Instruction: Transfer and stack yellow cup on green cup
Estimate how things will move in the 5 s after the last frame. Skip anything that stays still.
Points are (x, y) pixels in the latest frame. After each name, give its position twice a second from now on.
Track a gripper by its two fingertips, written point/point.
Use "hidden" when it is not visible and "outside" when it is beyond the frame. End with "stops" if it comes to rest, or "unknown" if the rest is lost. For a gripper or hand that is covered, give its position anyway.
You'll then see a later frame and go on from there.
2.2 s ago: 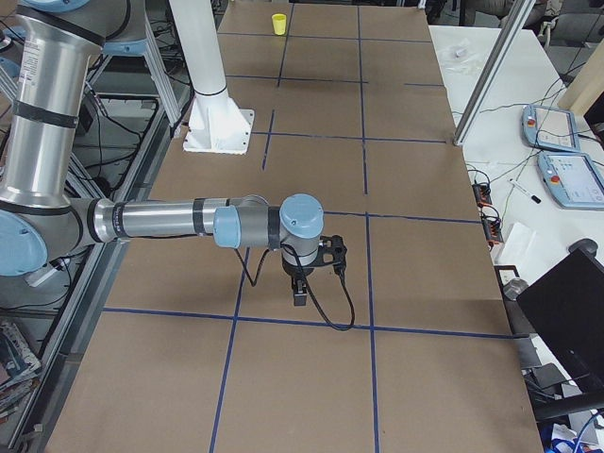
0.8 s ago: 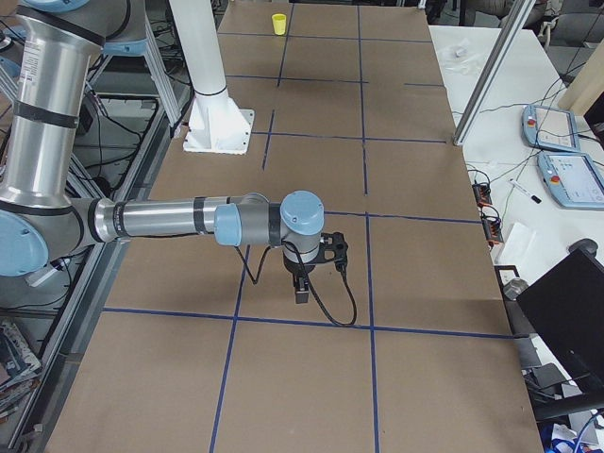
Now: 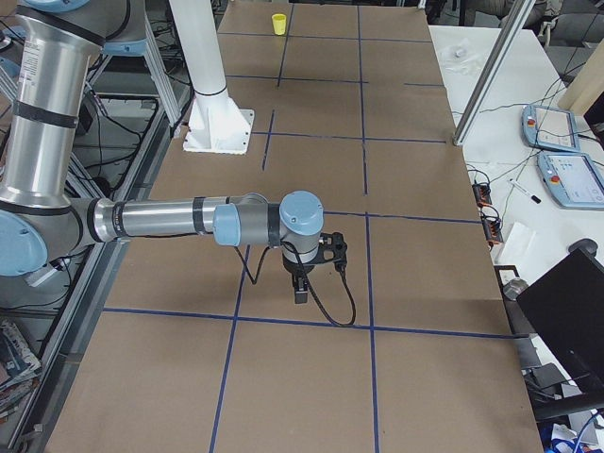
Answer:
robot's left gripper: (321, 1)/(321, 9) (315, 11)/(319, 22) (308, 13)/(315, 24) (299, 16)/(311, 25) (280, 22)/(295, 28) (268, 25)/(283, 28) (269, 27)/(284, 29) (270, 27)/(285, 30) (271, 27)/(286, 29) (274, 25)/(285, 27) (280, 21)/(290, 23)

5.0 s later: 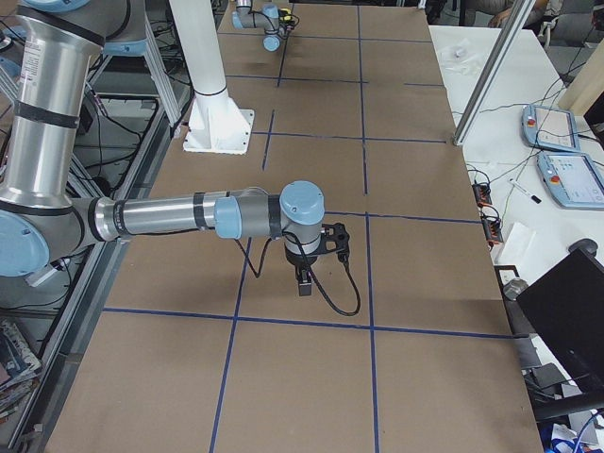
yellow cup: (283, 19) hidden hidden hidden (373, 3) (379, 17) (388, 39) (397, 61) (387, 69) (377, 78) (373, 82)
robot's left gripper: (280, 21)/(290, 23) (298, 8)/(309, 11) outside/(326, 1) outside (366, 1)/(375, 6) (394, 13)/(400, 21) (401, 34)/(403, 44) (400, 60)/(402, 70) (391, 71)/(392, 82) (383, 77)/(384, 88) (381, 80)/(381, 91)
robot's right gripper: (300, 259)/(304, 290) (300, 260)/(303, 291) (299, 260)/(303, 292) (299, 260)/(303, 291) (300, 260)/(304, 291) (301, 260)/(305, 291) (305, 256)/(310, 287) (330, 238)/(338, 266) (362, 181)/(366, 206) (372, 121)/(373, 143) (378, 85)/(378, 105)

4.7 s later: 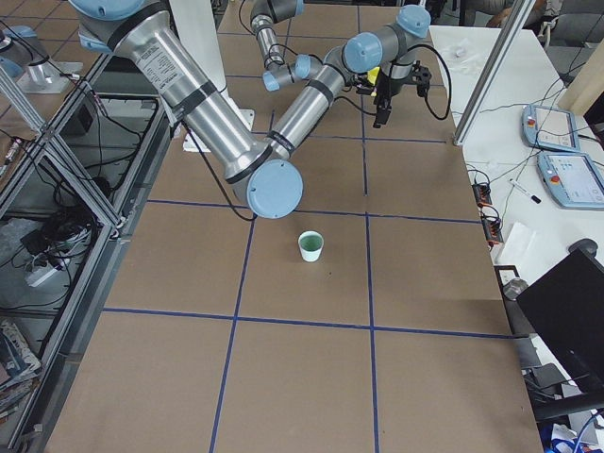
robot's right gripper: (375, 106)/(375, 128) (382, 77)/(381, 95) (380, 67)/(380, 82) (374, 75)/(376, 88) (375, 78)/(378, 89) (375, 79)/(378, 90) (374, 82)/(376, 89) (374, 84)/(376, 89) (375, 85)/(375, 87) (375, 83)/(376, 83) (390, 59)/(390, 59)

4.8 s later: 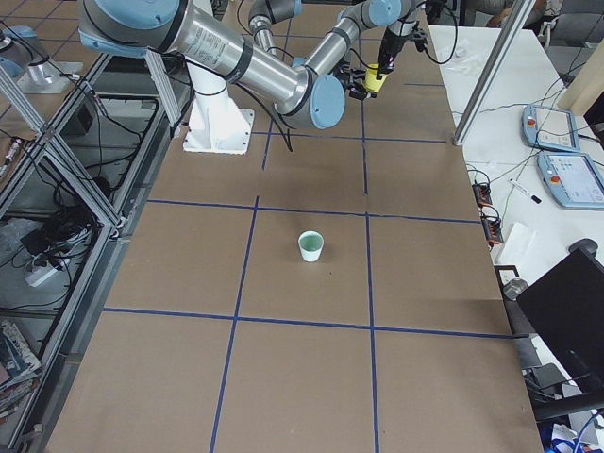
yellow cup: (375, 79) (385, 82) (396, 86) (393, 101) (364, 142) (334, 182) (318, 213) (315, 227) (312, 233) (310, 237) (309, 240)
robot's left gripper: (375, 81)/(376, 95) (374, 83)/(374, 97) (376, 81)/(376, 96) (394, 65)/(391, 82) (401, 62)/(395, 77) (391, 67)/(385, 80) (383, 69)/(377, 81) stops
robot's right gripper: (383, 70)/(383, 70) (405, 43)/(405, 44) (413, 64)/(413, 64) (397, 105)/(397, 105) (369, 147)/(369, 147) (336, 190)/(336, 190) (322, 224)/(322, 225) (320, 235)/(320, 235) (320, 235)/(320, 236) (319, 235)/(320, 236) (316, 225)/(323, 243)

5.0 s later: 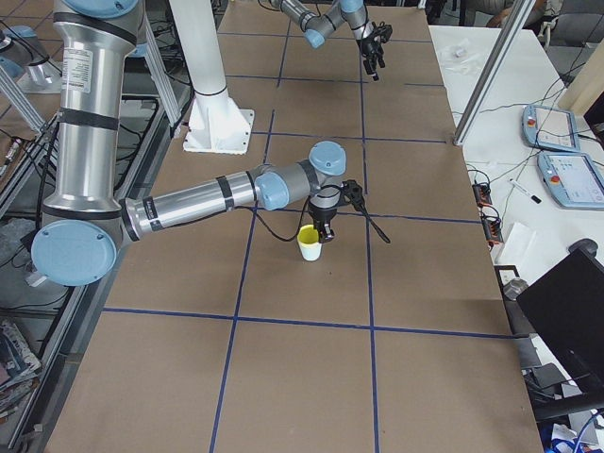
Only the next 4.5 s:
robot's left gripper: (382, 70)/(376, 81) (381, 68)/(375, 80) (384, 49)/(376, 60) (381, 19)/(370, 29) outside/(352, 6) outside/(331, 4) outside/(327, 1) stops
robot's right gripper: (316, 225)/(323, 243) (313, 231)/(323, 257) (296, 263)/(302, 292) (290, 274)/(294, 305) (289, 276)/(292, 308) stops

